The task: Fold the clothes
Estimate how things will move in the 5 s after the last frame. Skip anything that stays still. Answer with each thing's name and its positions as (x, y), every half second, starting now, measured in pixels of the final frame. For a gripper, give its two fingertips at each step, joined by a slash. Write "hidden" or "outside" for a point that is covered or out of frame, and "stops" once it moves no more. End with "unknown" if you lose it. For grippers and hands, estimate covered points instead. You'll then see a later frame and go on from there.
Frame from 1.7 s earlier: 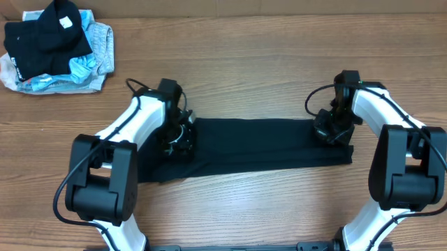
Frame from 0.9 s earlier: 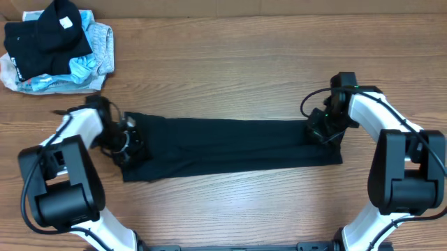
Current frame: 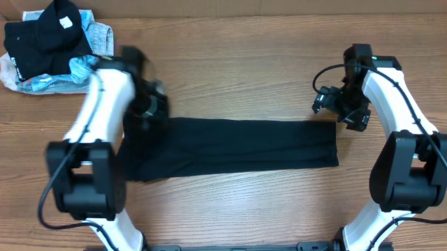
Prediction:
black garment: (219, 147) (218, 148) (208, 148) (196, 149) (185, 149) (192, 148) (219, 143) (208, 145) (200, 147) stops
robot's left gripper: (166, 130)/(167, 129) (177, 157)/(179, 157) (132, 158)/(132, 158) (116, 143)/(139, 132) (115, 143)/(144, 129) (116, 143)/(145, 129) (121, 141)/(151, 128) stops
robot's right gripper: (317, 113)/(347, 128) (323, 114)/(353, 129) (312, 114)/(340, 129) (293, 139)/(318, 155) (276, 148)/(297, 162) (289, 160)/(290, 160) (330, 131)/(330, 131) (276, 128)/(277, 128) (231, 144)/(232, 144) (209, 150)/(240, 148) (242, 135)/(242, 135)

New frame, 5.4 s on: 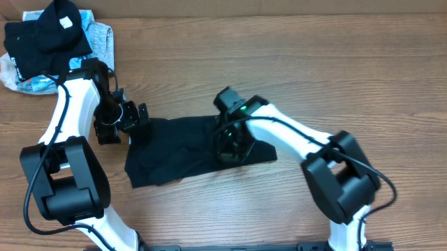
black garment: (198, 147) (198, 147) (198, 147) (198, 147) (198, 147) (198, 147) (200, 147) (198, 142) (193, 135) (191, 130) (207, 135)
robot's left gripper: (121, 142)/(151, 129) (121, 142)/(151, 129) (121, 142)/(151, 129) (121, 144)/(151, 131) (119, 139)/(149, 127) (124, 149)/(151, 135) (137, 148)/(154, 140) (136, 151)/(136, 151) (127, 111)/(127, 111) (191, 109)/(192, 109) (231, 134)/(234, 134)
robot's right gripper: (221, 161)/(221, 161) (222, 134)/(228, 135) (209, 131)/(211, 131) (217, 133)/(217, 133) (272, 72)/(303, 82) (361, 73)/(388, 94) (371, 75)/(396, 98) stops

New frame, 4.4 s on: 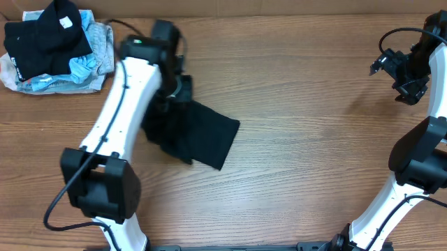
black garment: (189, 130) (204, 134) (220, 139) (223, 139) (221, 139) (220, 139) (221, 139) (222, 140) (224, 140) (225, 141) (227, 141)
robot's left gripper: (184, 107)/(184, 107) (228, 131)/(228, 131) (234, 145)/(260, 149) (217, 118)/(248, 126) (187, 140)/(220, 141) (161, 144)/(193, 134) (188, 164)/(216, 153) (194, 156)/(214, 149) (187, 155)/(213, 148) (183, 157)/(210, 150) (201, 151)/(202, 151)

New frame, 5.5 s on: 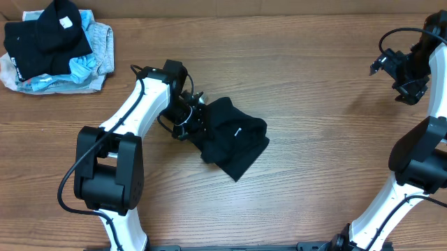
black garment: (231, 136) (244, 133) (252, 132) (265, 131) (271, 133) (273, 135) (276, 134) (280, 133) (284, 132) stops
robot's left gripper: (213, 140)/(213, 140) (227, 136)/(228, 136) (241, 132)/(242, 131) (260, 129)/(262, 129) (254, 145)/(273, 143) (248, 150)/(273, 149) (274, 146)/(275, 146) (276, 141)/(297, 144) (268, 154)/(295, 160) (246, 136)/(277, 145) (207, 128)/(239, 130)
robot's right gripper: (371, 75)/(396, 98) (371, 75)/(396, 98) (371, 75)/(396, 98) (371, 75)/(396, 98) (371, 75)/(396, 98) (371, 75)/(396, 98) (371, 75)/(396, 98) (371, 75)/(396, 98) (371, 75)/(396, 98) (372, 65)/(396, 88) (357, 78)/(378, 105)

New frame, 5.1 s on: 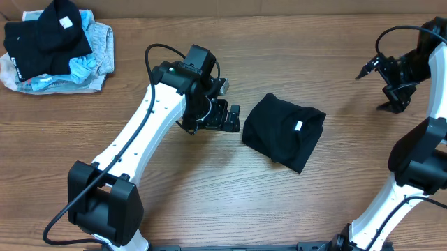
black garment: (285, 132) (285, 132) (285, 132) (284, 132) (284, 132) (283, 132) (282, 131) (286, 131) (299, 133) (315, 134) (318, 135)
robot's left gripper: (206, 128)/(238, 130) (204, 124)/(236, 127) (200, 123)/(233, 127) stops
robot's right gripper: (356, 81)/(377, 108) (337, 89)/(365, 116) (292, 129)/(310, 154) (278, 140)/(293, 163) (265, 142)/(281, 165) (266, 143)/(279, 162) (268, 143)/(275, 152) (275, 149)/(275, 150) (300, 140)/(301, 141) (329, 145)/(344, 151) (349, 129)/(378, 150)

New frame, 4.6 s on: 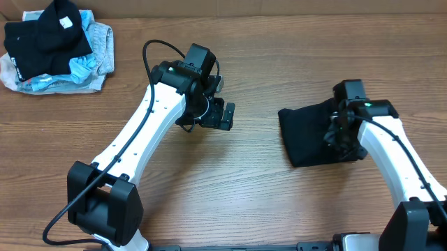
black garment: (318, 135) (318, 135) (318, 135) (318, 135) (321, 135) (338, 137) (347, 142) (347, 142) (347, 142) (325, 133) (265, 137)
robot's right gripper: (335, 143)/(354, 151) (352, 125)/(379, 147) (334, 122)/(350, 131) (337, 124)/(351, 130) (347, 136)/(347, 136) (365, 146)/(365, 146) (372, 146)/(395, 173) (398, 145)/(414, 175) (384, 162)/(384, 162) (359, 136)/(359, 136) (302, 142)/(302, 142)

